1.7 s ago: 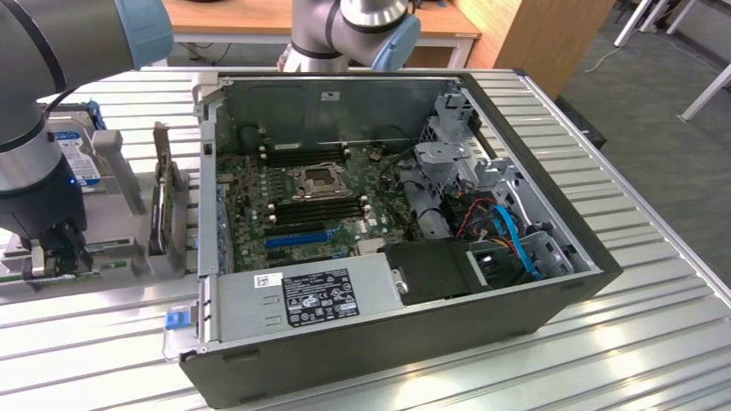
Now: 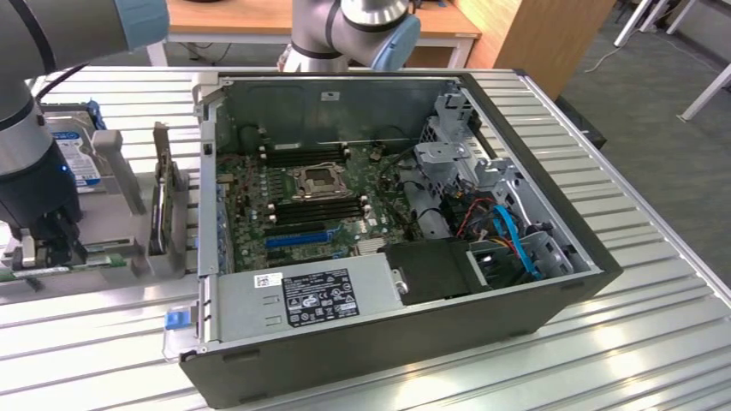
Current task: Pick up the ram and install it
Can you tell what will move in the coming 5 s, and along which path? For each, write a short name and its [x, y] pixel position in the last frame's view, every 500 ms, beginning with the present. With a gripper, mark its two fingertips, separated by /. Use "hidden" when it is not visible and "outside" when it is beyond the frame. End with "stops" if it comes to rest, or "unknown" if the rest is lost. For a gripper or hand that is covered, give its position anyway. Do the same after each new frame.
green RAM stick: [54, 267] [51, 263] [48, 260] [45, 255] [41, 249] [37, 242] [32, 237] [28, 232] [24, 227] [20, 222] [16, 217]
black robot gripper: [53, 269]/[55, 263] [49, 265]/[52, 258] [46, 260]/[48, 253] [42, 254]/[44, 247] [37, 247]/[40, 241] [33, 241]/[35, 234] [29, 235]/[31, 228] [25, 230]/[27, 223] [21, 225]/[23, 218] [17, 219]/[19, 212] [13, 214]/[15, 207]

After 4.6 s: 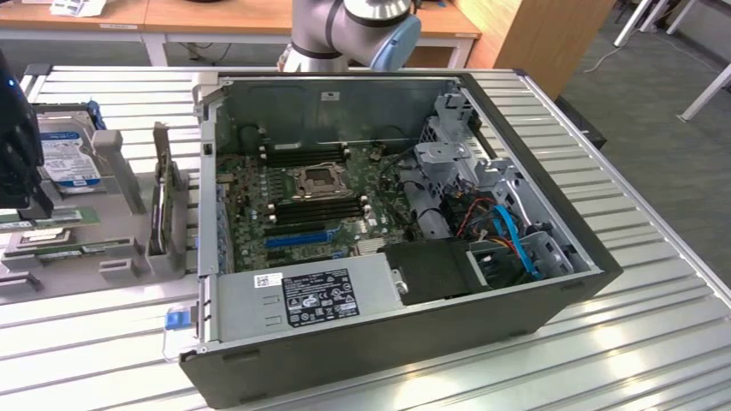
green RAM stick: [19, 221] [15, 216] [11, 212] [8, 208] [5, 204] [3, 200] [1, 196] [0, 192] [0, 187] [0, 182] [0, 178]
black robot gripper: [16, 218]/[18, 211] [12, 213]/[14, 206] [7, 208]/[10, 201] [4, 204]/[6, 197] [1, 200]/[3, 193] [0, 196]/[2, 189] [0, 192]/[1, 185] [0, 188]/[0, 182] outside outside outside

